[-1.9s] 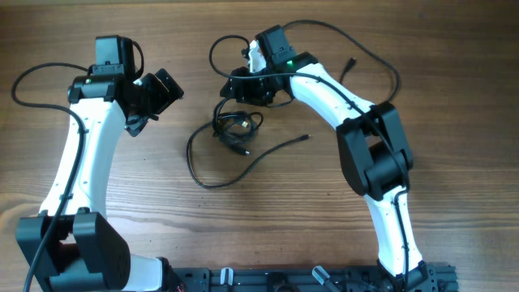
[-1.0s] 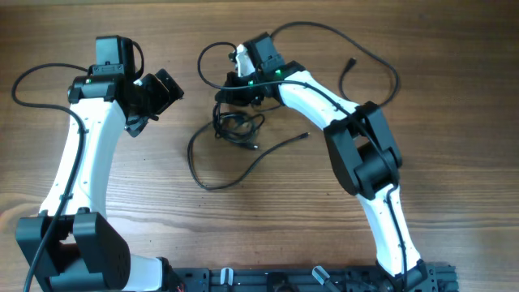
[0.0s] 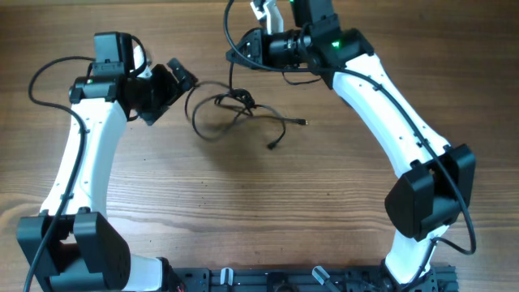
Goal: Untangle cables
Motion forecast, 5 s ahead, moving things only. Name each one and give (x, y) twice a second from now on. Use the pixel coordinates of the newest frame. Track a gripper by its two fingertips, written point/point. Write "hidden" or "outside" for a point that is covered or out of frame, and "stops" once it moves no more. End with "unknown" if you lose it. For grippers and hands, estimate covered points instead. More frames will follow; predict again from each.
black cable: (296, 65) (296, 66) (296, 66) (296, 67) (311, 66) (329, 65) (347, 64) (350, 71) (334, 79) stops
black cable: (232, 112) (238, 111) (244, 110) (249, 111) (250, 123) (250, 137) (242, 153) (234, 157) stops
black USB cable: (247, 110) (249, 110) (252, 110) (256, 111) (249, 123) (239, 136) (227, 151) (217, 156) stops
robot's left gripper: (171, 104)/(198, 79) (205, 116)/(232, 100) (213, 104)/(236, 86) (221, 100)/(242, 75) (229, 114)/(251, 88) (223, 117)/(246, 93) (182, 103)/(214, 82) (180, 111)/(212, 90) (179, 113)/(212, 92) stops
robot's right gripper: (229, 56)/(229, 56) (237, 54)/(238, 54) (238, 56)/(238, 56) (234, 58)/(235, 58) (225, 43)/(225, 43) (269, 21)/(269, 21) (350, 52)/(351, 52) (349, 78)/(355, 79) (326, 96)/(341, 97) (329, 102)/(337, 101) (332, 103)/(332, 103)

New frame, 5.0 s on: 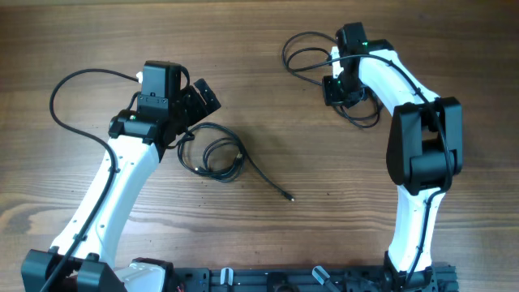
black cable: (337, 82) (384, 61) (504, 85) (496, 105) (480, 112) (480, 107) stops
black cable: (234, 157) (234, 157) (234, 157) (234, 157) (234, 157) (234, 157) (234, 157) (235, 162) (237, 166) (241, 163) (253, 132)
black USB cable: (217, 156) (217, 156) (217, 156) (217, 156) (217, 156) (217, 156) (217, 157) (219, 163) (221, 168) (226, 164) (239, 130)
robot's left gripper: (179, 116)/(212, 95) (179, 117)/(212, 96) (179, 117)/(212, 96) (179, 117)/(212, 96) (179, 117)/(212, 96) (180, 123)/(217, 109) (194, 136)/(228, 140) (215, 144)/(230, 146) (216, 147)/(231, 150) (232, 151)/(233, 151) (243, 78)/(243, 78)
robot's right gripper: (332, 103)/(332, 103) (376, 59)/(377, 59) (513, 40)/(513, 40) (496, 83)/(496, 84) (462, 70)/(491, 96) (414, 22)/(443, 37) (360, 36)/(392, 43) (361, 37)/(394, 44) (361, 37)/(394, 44) (361, 38)/(394, 45) (356, 39)/(388, 45)

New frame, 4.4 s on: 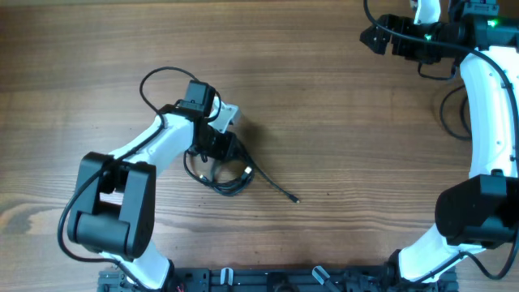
black cable: (238, 169) (250, 138) (262, 107) (272, 82) (272, 81) (269, 83) (268, 83) (274, 83) (267, 94) (251, 108) (255, 111)
black USB cable: (223, 171) (236, 137) (250, 102) (260, 75) (255, 75) (254, 77) (254, 78) (259, 80) (252, 96) (235, 113) (242, 117)
robot's left gripper: (228, 151)/(236, 153) (240, 96)/(240, 96) (248, 80)/(249, 80) (239, 55)/(239, 55) (242, 51)/(242, 50) (242, 53)/(242, 53) (245, 54)/(245, 54) (240, 73)/(241, 72) (223, 97)/(223, 97) (207, 100)/(208, 100) (250, 85)/(250, 84)
robot's right gripper: (361, 38)/(394, 45) (359, 38)/(392, 45) (333, 43)/(365, 46) (297, 59)/(317, 59) (280, 66)/(294, 66) (267, 74)/(279, 76) (266, 76)/(272, 77) (284, 69)/(284, 69) (341, 51)/(341, 51) (382, 56)/(382, 57) (316, 57)/(331, 59)

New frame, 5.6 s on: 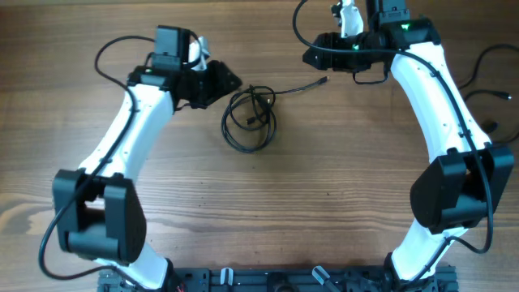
black cable: (261, 111) (261, 111) (261, 108) (260, 103) (262, 101) (263, 99) (261, 97) (260, 94) (260, 89) (262, 82) (264, 75)
black USB cable: (250, 118) (250, 118) (248, 114) (246, 107) (249, 105) (249, 105) (247, 103) (244, 102) (244, 99) (245, 95) (247, 91)
robot's left gripper: (226, 92)/(244, 82) (247, 107)/(261, 100) (257, 108)/(257, 108) (244, 89)/(244, 89) (246, 90)/(246, 90) (250, 89)/(250, 89) (250, 89)/(250, 89) (250, 88)/(250, 88) (241, 92)/(241, 92) (245, 53)/(245, 53) (238, 54)/(238, 54)
robot's right gripper: (304, 58)/(323, 61) (306, 60)/(326, 63) (305, 61)/(327, 64) (297, 66)/(315, 64) (270, 70)/(288, 64) (265, 76)/(280, 68) (264, 83)/(274, 72) (266, 78)/(266, 78) (293, 68)/(293, 68) (284, 76)/(285, 76) (275, 66)/(287, 66)

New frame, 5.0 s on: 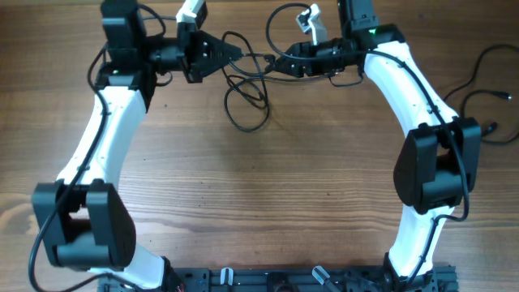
black cable: (264, 75) (251, 67) (243, 64) (243, 63) (268, 70) (327, 61) (337, 52) (326, 47) (321, 62) stops
black USB cable: (247, 91) (240, 85) (237, 83) (237, 83) (239, 89) (292, 68) (300, 74) (306, 88) (294, 118) stops
robot's left gripper: (238, 54)/(238, 54) (220, 40)/(220, 40) (211, 22)/(211, 22) (210, 21)/(210, 20) (206, 51)/(206, 51) (153, 88)/(153, 88) (177, 92)/(180, 88) (187, 89)/(200, 75) (213, 91)/(231, 81) (247, 85)/(261, 77) (258, 105)/(264, 79)
robot's right gripper: (275, 66)/(287, 66) (270, 70)/(278, 68) (246, 85)/(254, 81) (235, 68)/(241, 66) (283, 64)/(283, 64) (388, 58)/(388, 59) (356, 35)/(357, 35) (344, 36)/(345, 36) (330, 32)/(330, 31) stops

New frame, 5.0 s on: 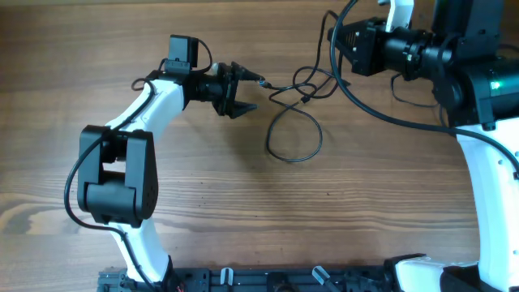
black cable: (321, 64) (322, 65) (321, 71) (322, 79) (345, 79) (404, 68) (485, 49) (495, 74) (481, 30) (456, 32) (434, 46)
black USB cable: (294, 120) (292, 120) (279, 126) (253, 131) (237, 126) (234, 127) (242, 135) (245, 138) stops
robot's left gripper: (258, 105)/(264, 79) (280, 103)/(283, 77) (269, 106)/(269, 106) (234, 117)/(234, 117) (208, 113)/(208, 113) (203, 115)/(203, 115) (228, 124)/(228, 123) (240, 127)/(241, 125) stops
robot's right gripper: (330, 35)/(330, 35) (330, 35)/(330, 35) (336, 37)/(336, 37) (374, 45)/(374, 45) (414, 52)/(415, 52) (436, 30)/(436, 30) outside outside outside (485, 2)/(488, 4) (440, 23)/(470, 43)

